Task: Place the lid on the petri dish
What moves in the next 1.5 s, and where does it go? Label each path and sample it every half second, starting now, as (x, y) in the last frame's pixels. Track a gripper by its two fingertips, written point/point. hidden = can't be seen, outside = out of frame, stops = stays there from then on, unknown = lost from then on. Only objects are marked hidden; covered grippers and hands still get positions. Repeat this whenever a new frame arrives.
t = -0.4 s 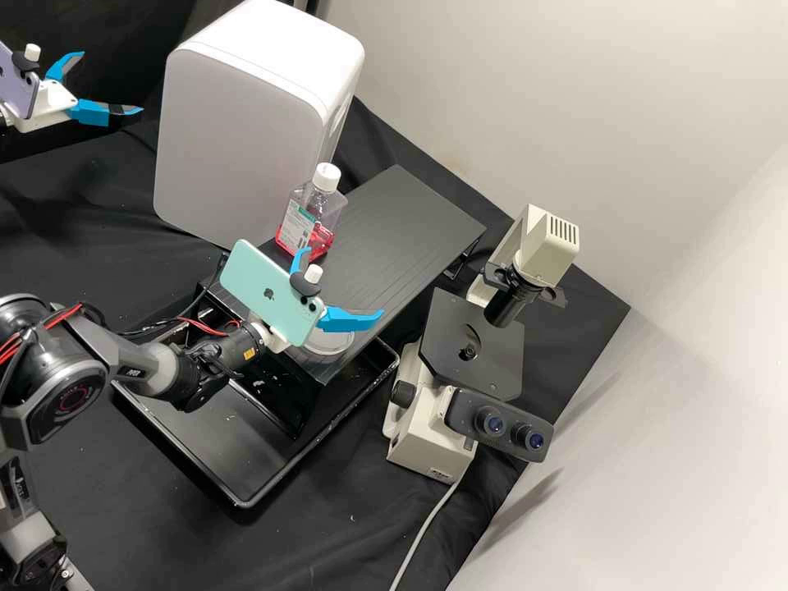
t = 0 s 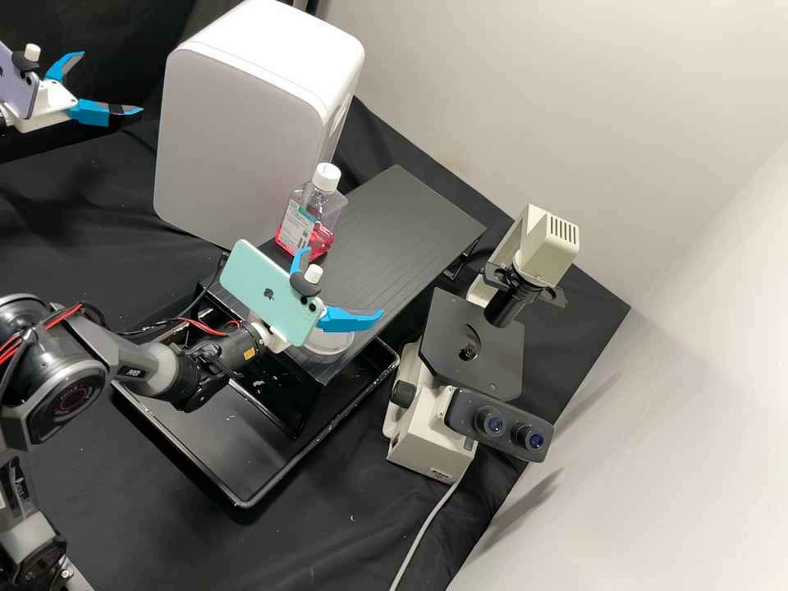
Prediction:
robot's left gripper: (133, 113)/(75, 60) (151, 131)/(104, 76) (141, 183)/(114, 119) (116, 247)/(109, 175)

